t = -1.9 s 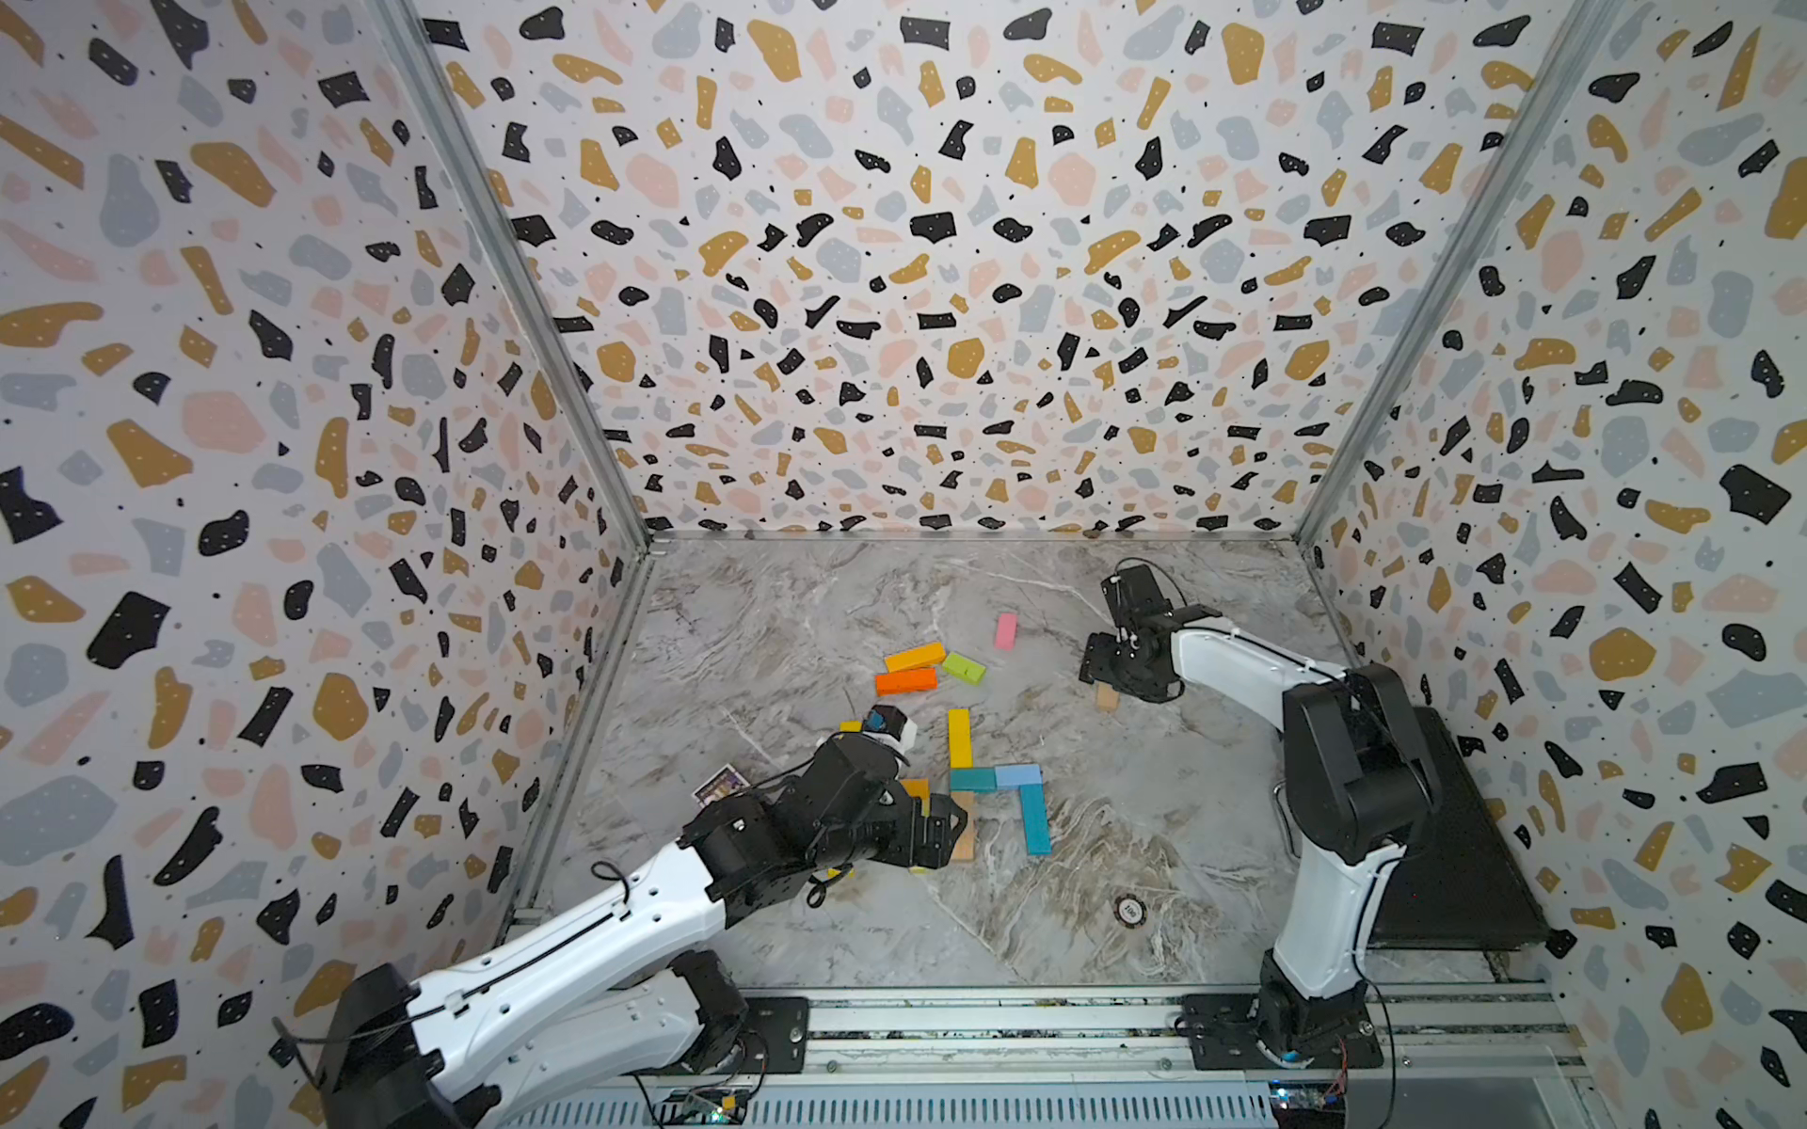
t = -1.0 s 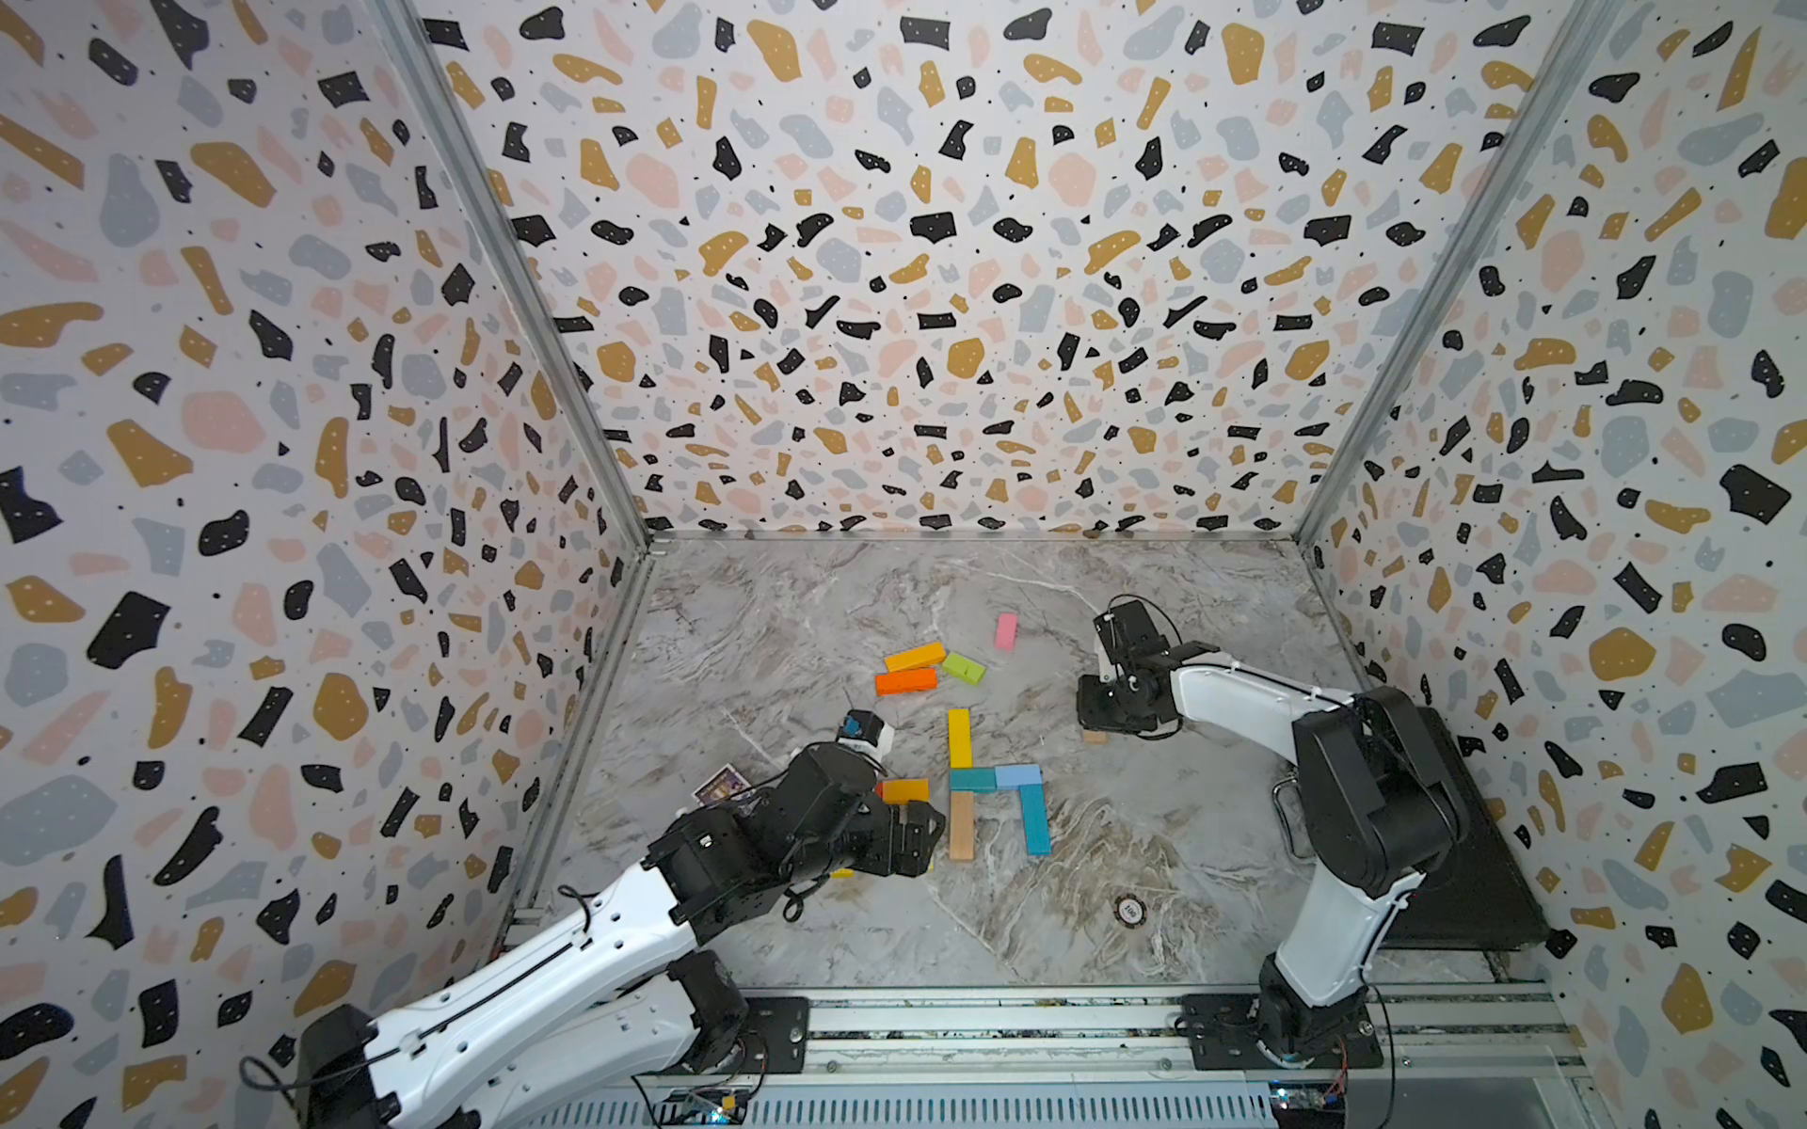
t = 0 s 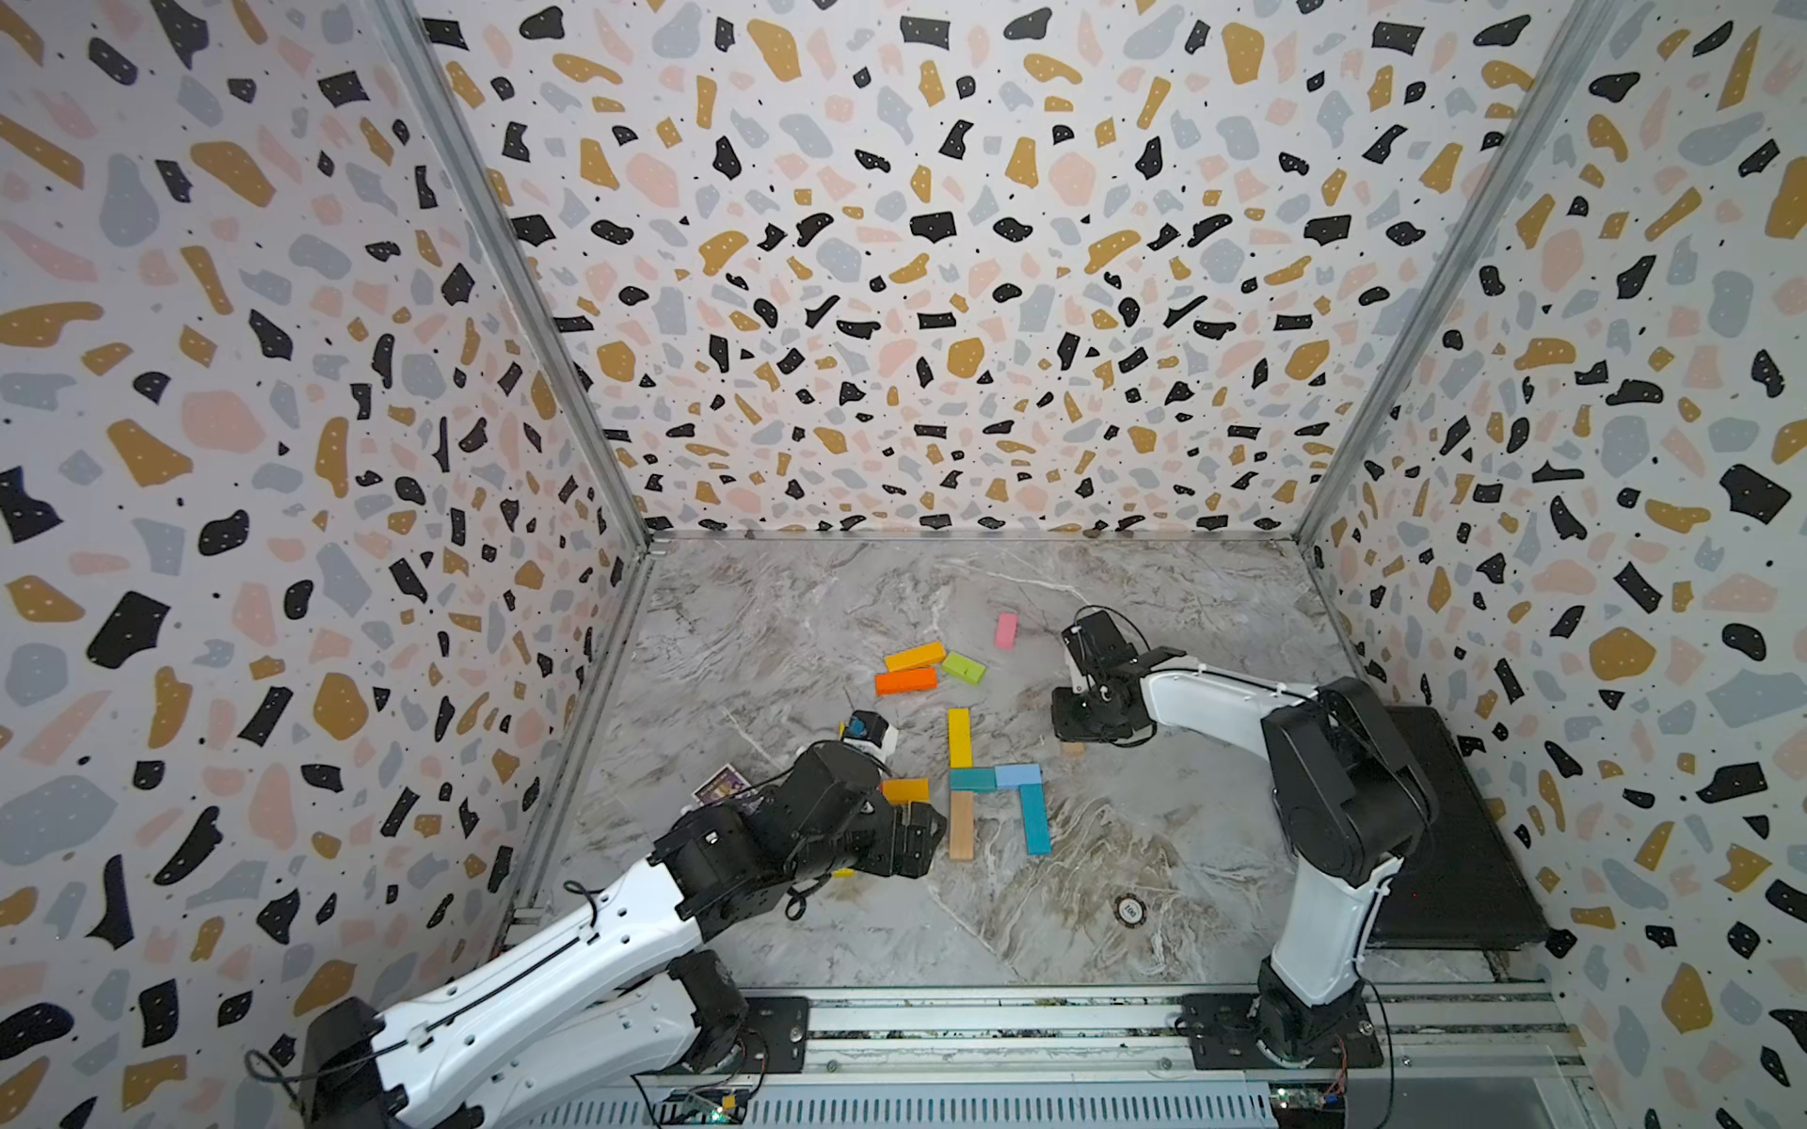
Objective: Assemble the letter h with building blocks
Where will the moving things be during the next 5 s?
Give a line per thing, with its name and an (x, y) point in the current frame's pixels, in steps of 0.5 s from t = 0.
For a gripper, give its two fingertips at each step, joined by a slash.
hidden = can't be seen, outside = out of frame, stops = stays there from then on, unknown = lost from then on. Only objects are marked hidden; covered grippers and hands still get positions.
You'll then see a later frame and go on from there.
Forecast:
pink block: (1005, 629) (1005, 629) (1005, 629) (1005, 629) hidden hidden hidden hidden (1104, 799) hidden hidden
right gripper: (1056, 731)/(1084, 734) (1047, 726)/(1084, 732) (1015, 649)/(1046, 654) (992, 632)/(1025, 637) (996, 639)/(1022, 643) (1030, 701)/(1051, 713) (1070, 787)/(1086, 810) (1074, 820)/(1088, 850) (1100, 813)/(1107, 842) (1089, 790)/(1088, 818) (1082, 780)/(1079, 808)

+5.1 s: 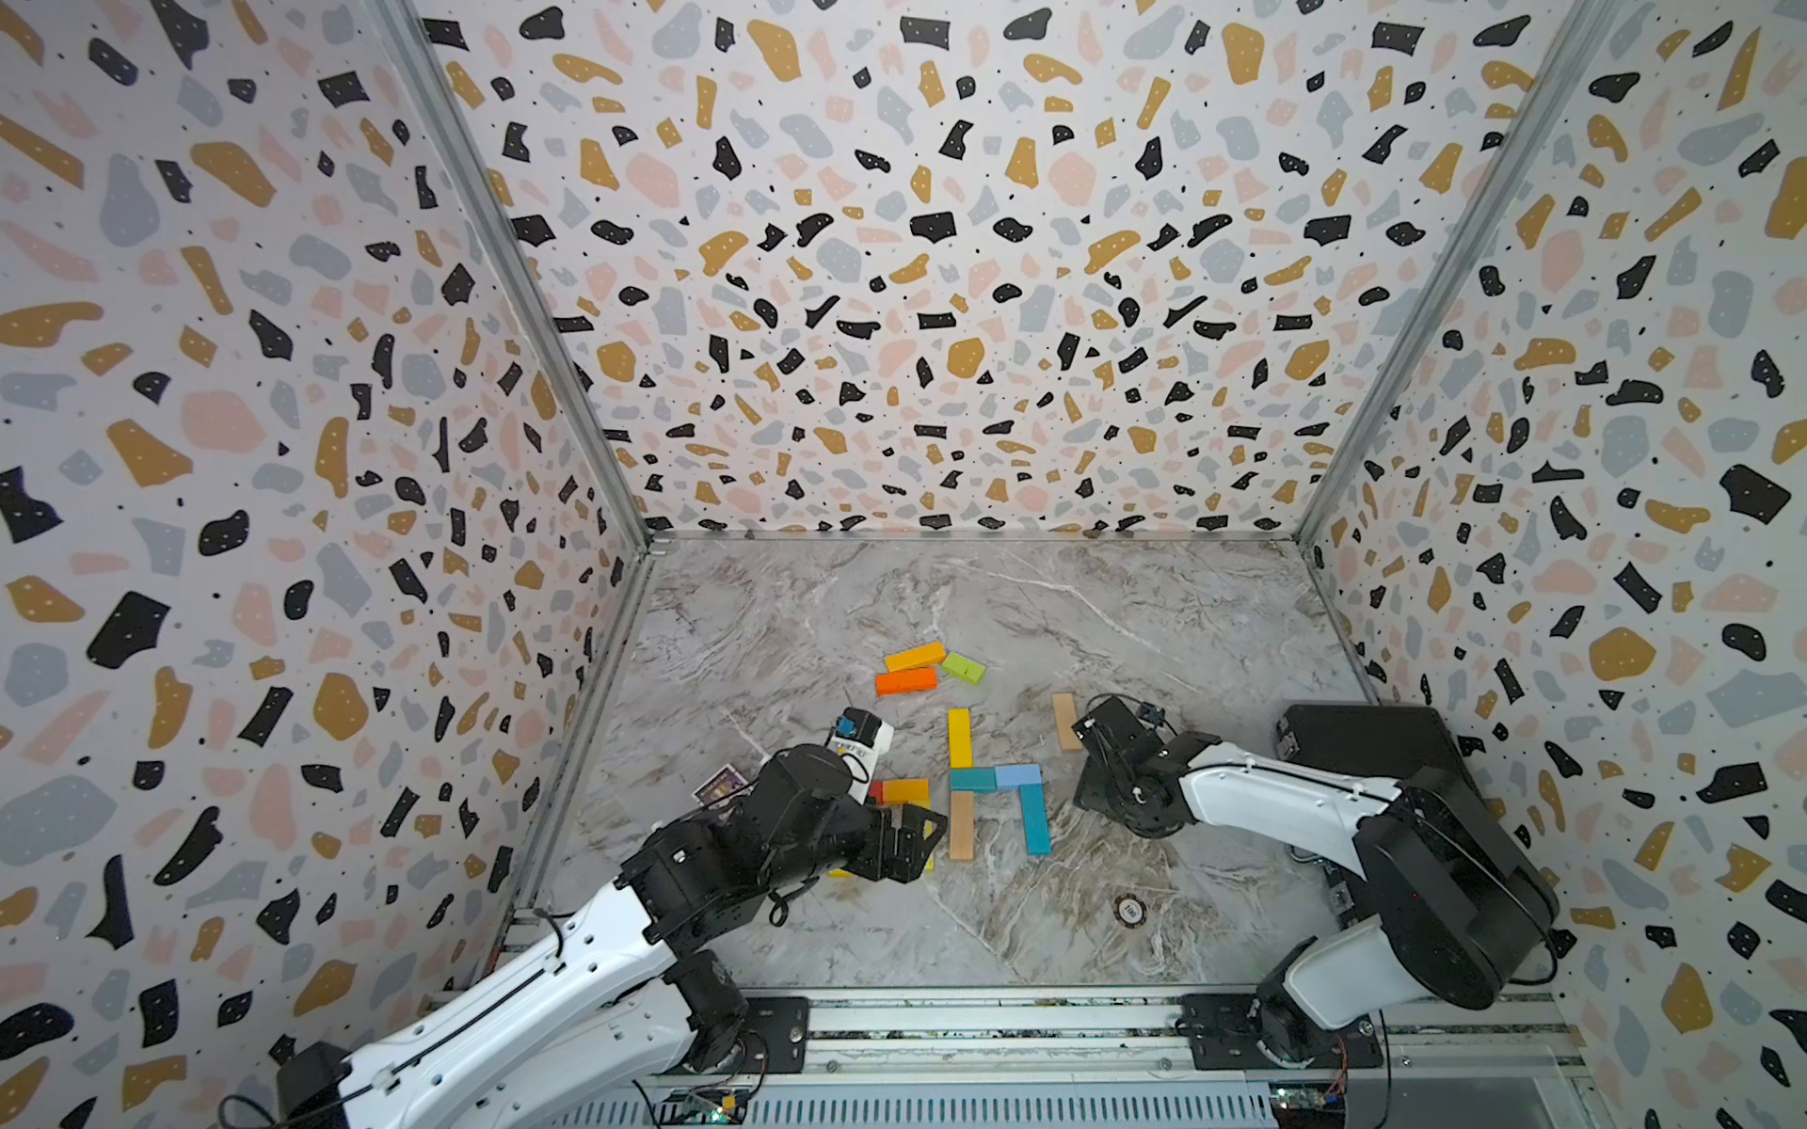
lime green block: (963, 666) (963, 666) (963, 666) (963, 666) (963, 666) (963, 666) (963, 666) (963, 666) (963, 666) hidden (1087, 680)
right gripper: (1081, 779)/(1079, 807) (1077, 765)/(1079, 795) (1065, 756)/(1067, 787) (1059, 748)/(1062, 779) (1059, 745)/(1062, 776) (1052, 738)/(1055, 774) (1042, 715)/(1046, 751) (999, 671)/(1007, 703) (952, 652)/(963, 682) (954, 652)/(965, 678) (1035, 680)/(1045, 715)

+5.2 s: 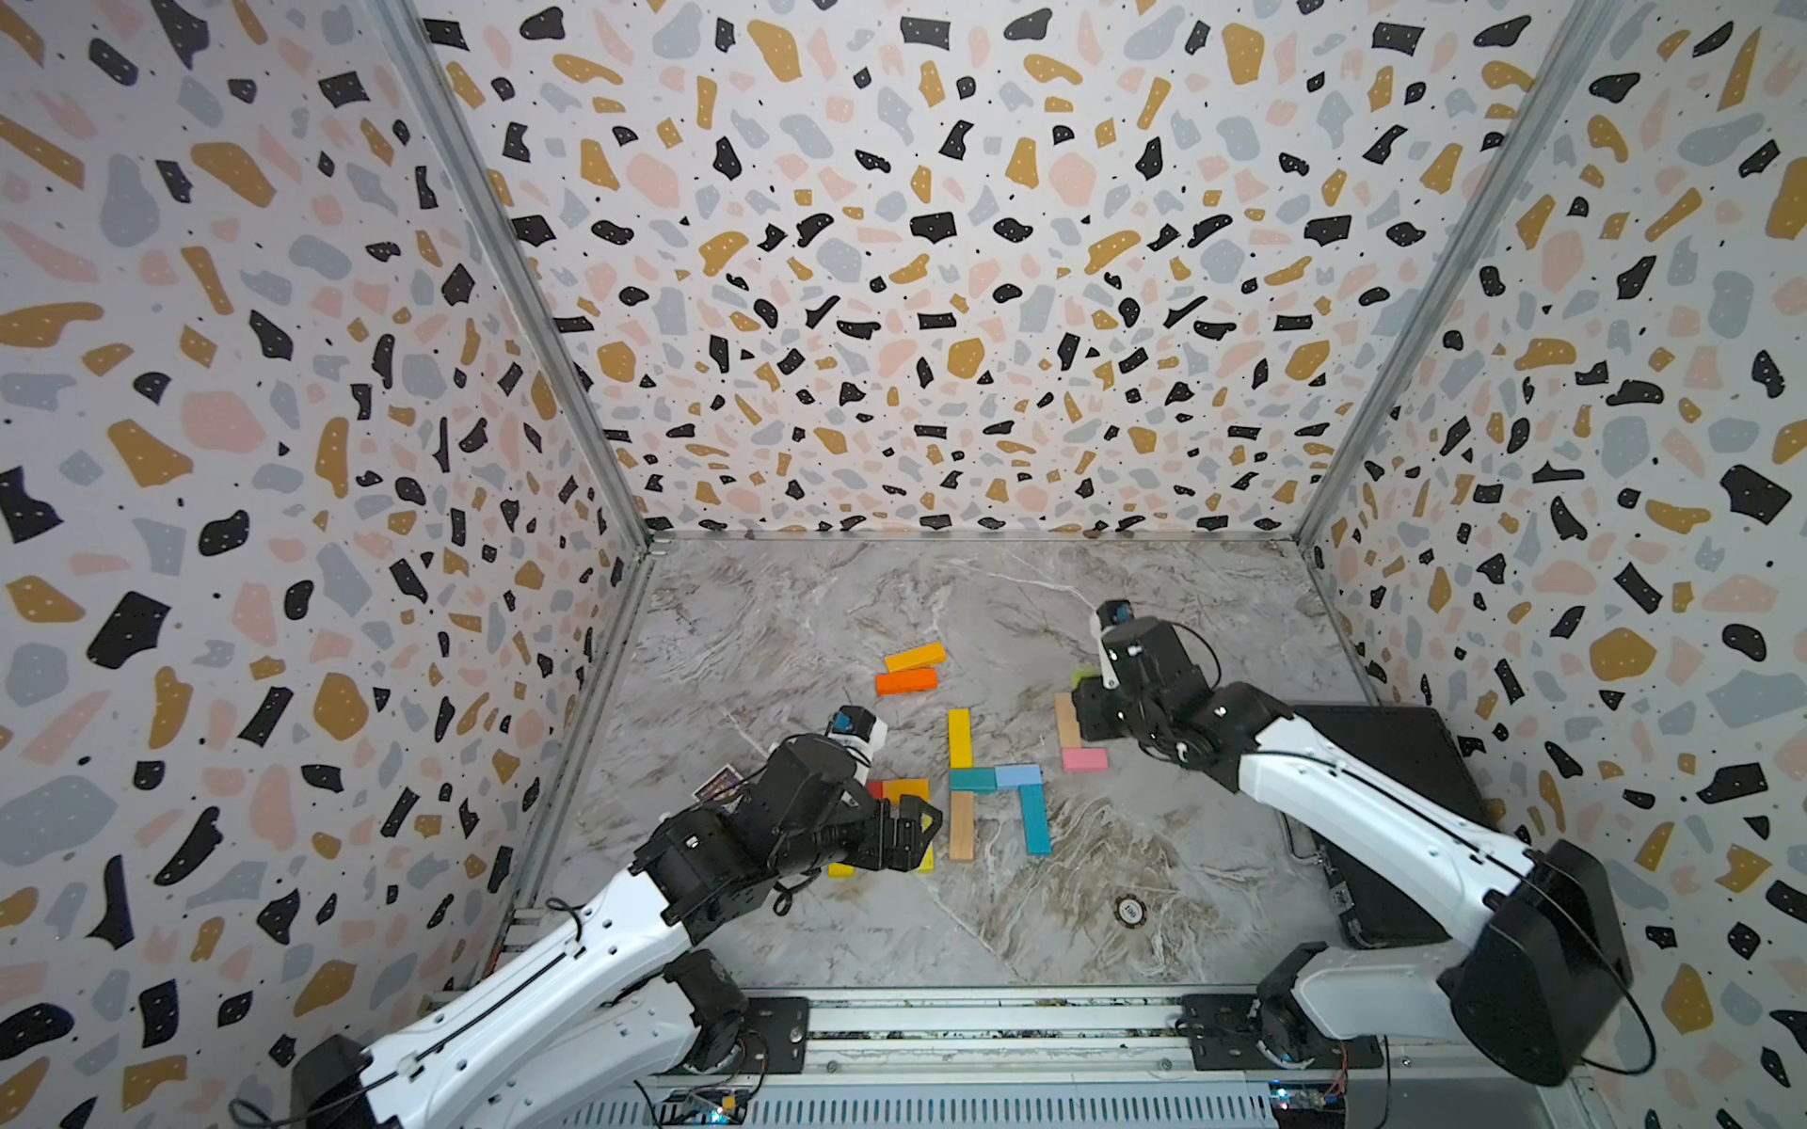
lime green block: (1087, 680) hidden hidden (1118, 810) hidden hidden hidden hidden hidden hidden hidden
right gripper: (1076, 694)/(1084, 734) (1097, 811)/(1102, 846) (1098, 813)/(1102, 851) (1123, 803)/(1124, 842) (1092, 796)/(1095, 833) (1093, 802)/(1098, 838) (1105, 781)/(1110, 818) (1112, 753)/(1117, 789) (1111, 733)/(1115, 767) stops

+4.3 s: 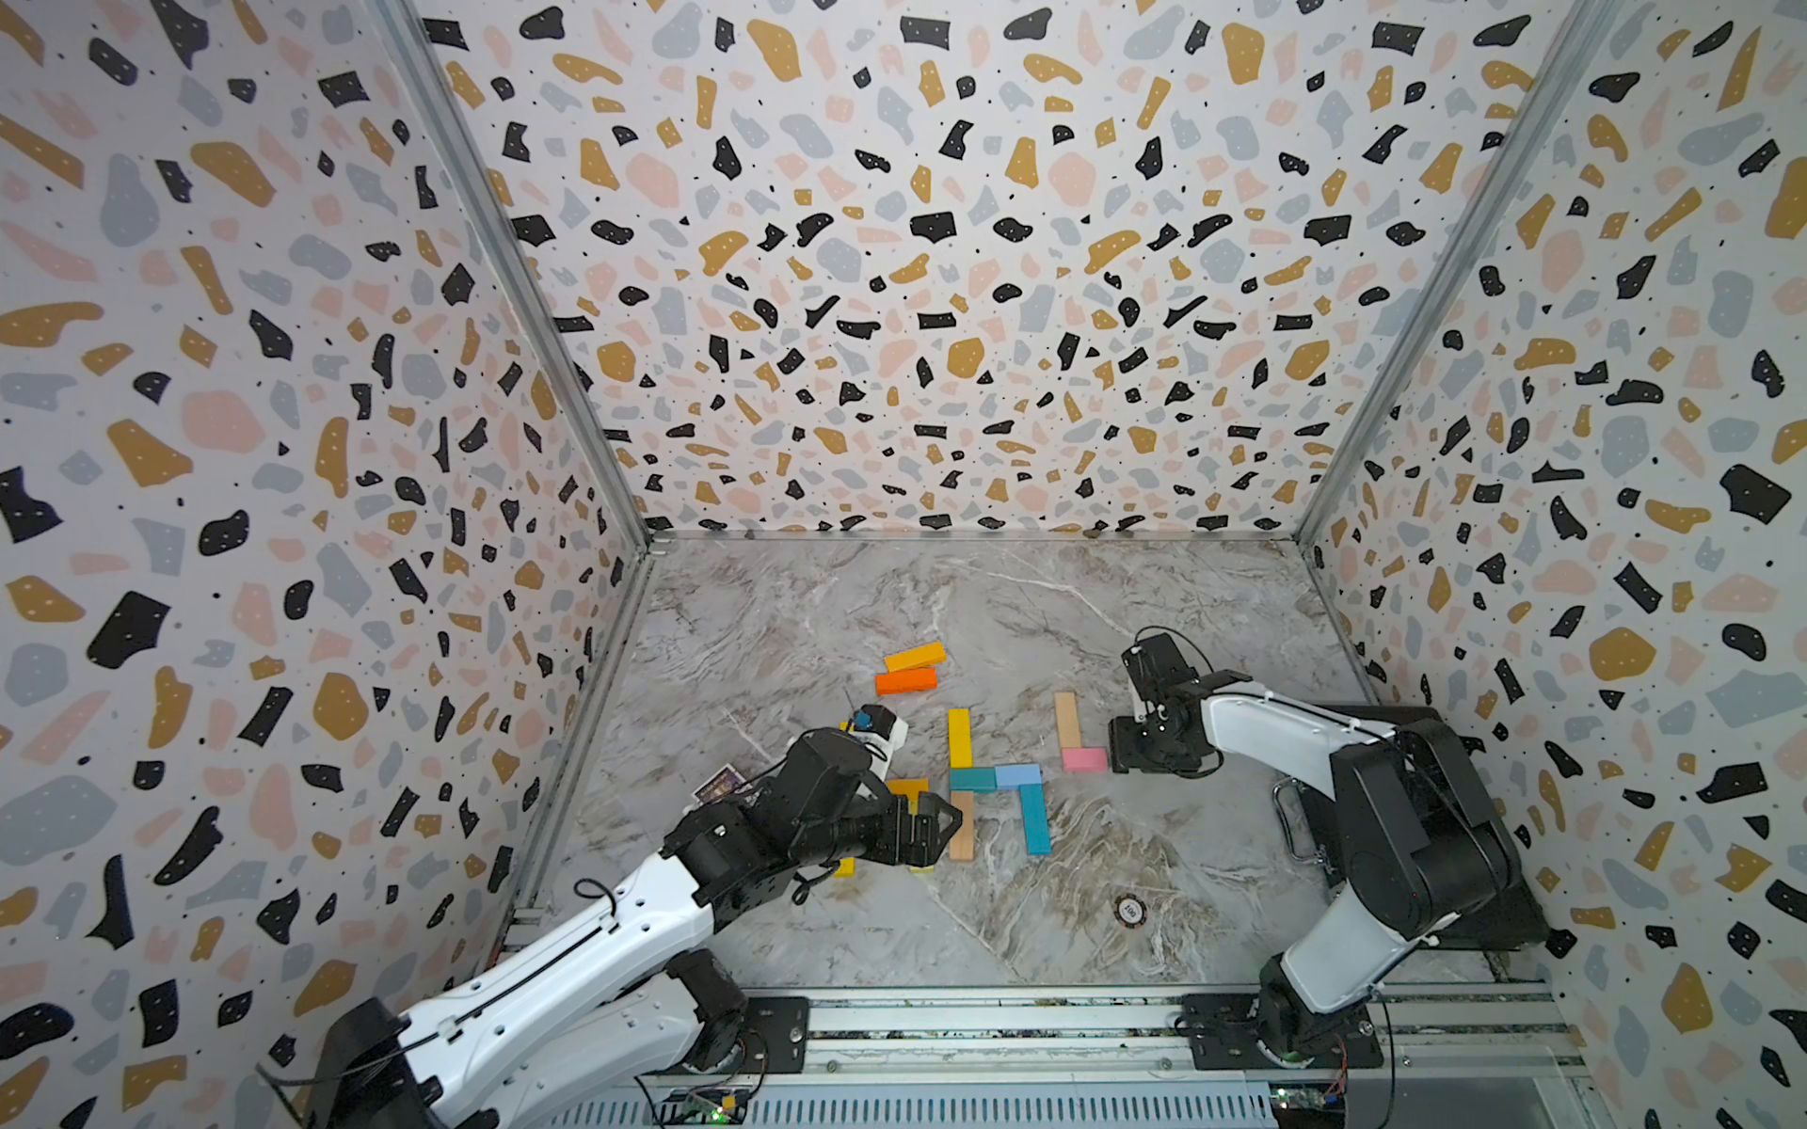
left gripper: (960, 813)/(935, 861) (961, 813)/(936, 861) (962, 813)/(937, 861) (963, 813)/(937, 861) (964, 813)/(937, 861) (966, 813)/(938, 861) (966, 812)/(941, 859) (964, 798)/(941, 838) (955, 753)/(928, 780) (947, 708)/(916, 721) (938, 672)/(905, 674)
right gripper: (1110, 737)/(1115, 771) (1115, 727)/(1117, 761) (1121, 718)/(1119, 752) (1126, 708)/(1121, 742) (1115, 714)/(1110, 748) (1109, 714)/(1103, 748) (1111, 708)/(1106, 741) (1124, 686)/(1122, 718) (1114, 703)/(1116, 736) (1104, 720)/(1109, 753) (1095, 734)/(1104, 768)

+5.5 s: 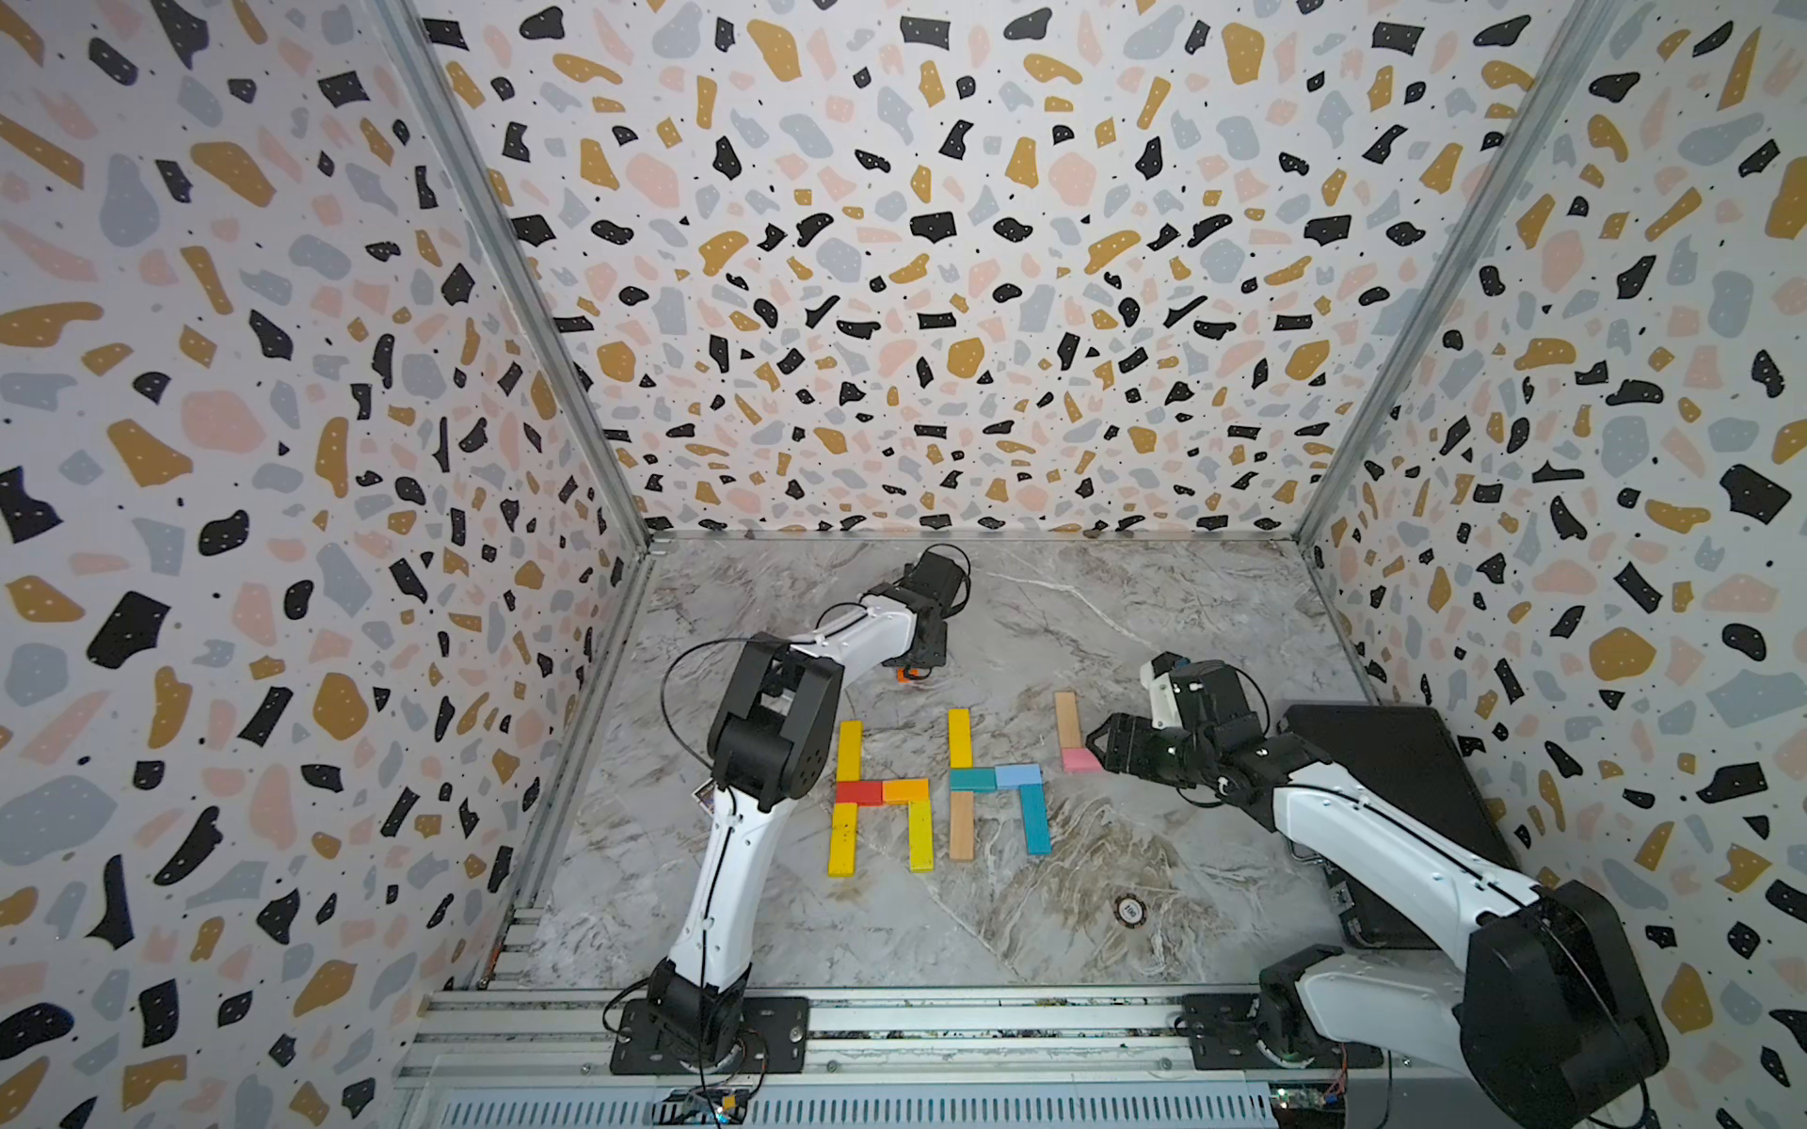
orange block: (909, 663) hidden (1062, 804) (1076, 821) (1081, 832) (1076, 821) stops
left gripper: (926, 672)/(901, 669) (957, 725)/(932, 723) (1067, 813)/(1039, 807) (1087, 829)/(1057, 827) (1098, 844)/(1067, 843) (1093, 838)/(1062, 835) (1093, 835)/(1061, 833) (1097, 833)/(1059, 830) (1078, 772)/(1059, 795) (1036, 721)/(1033, 774) (971, 770)/(954, 832)
right gripper: (1093, 734)/(1104, 768) (1101, 734)/(1110, 768) (1169, 720)/(1166, 754) (1195, 722)/(1188, 755) (1208, 723)/(1200, 756) (1208, 723)/(1200, 756) (1208, 723)/(1200, 756) (1204, 723)/(1196, 756) (1188, 727)/(1185, 762) (1149, 754)/(1153, 792) (1083, 819)/(1090, 858)

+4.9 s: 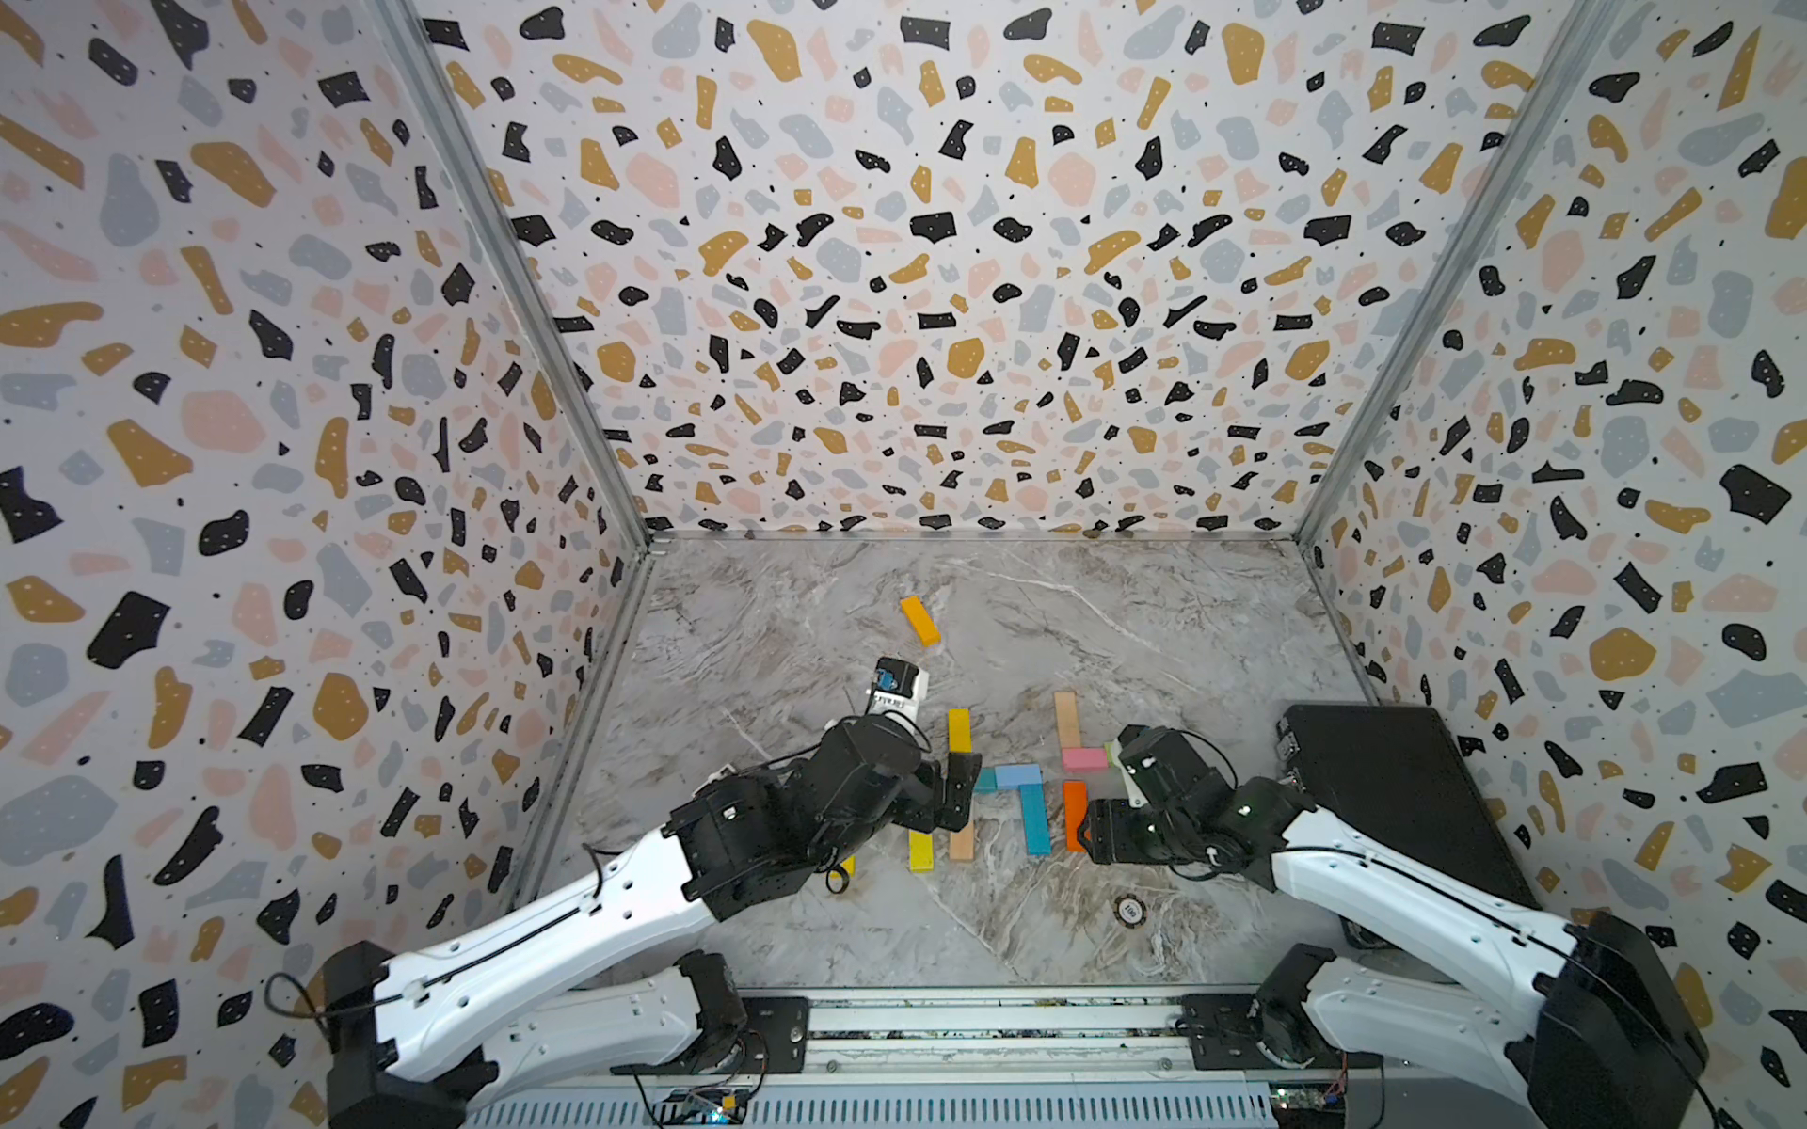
left gripper: (980, 762)/(963, 824) (949, 790)/(929, 855) stops

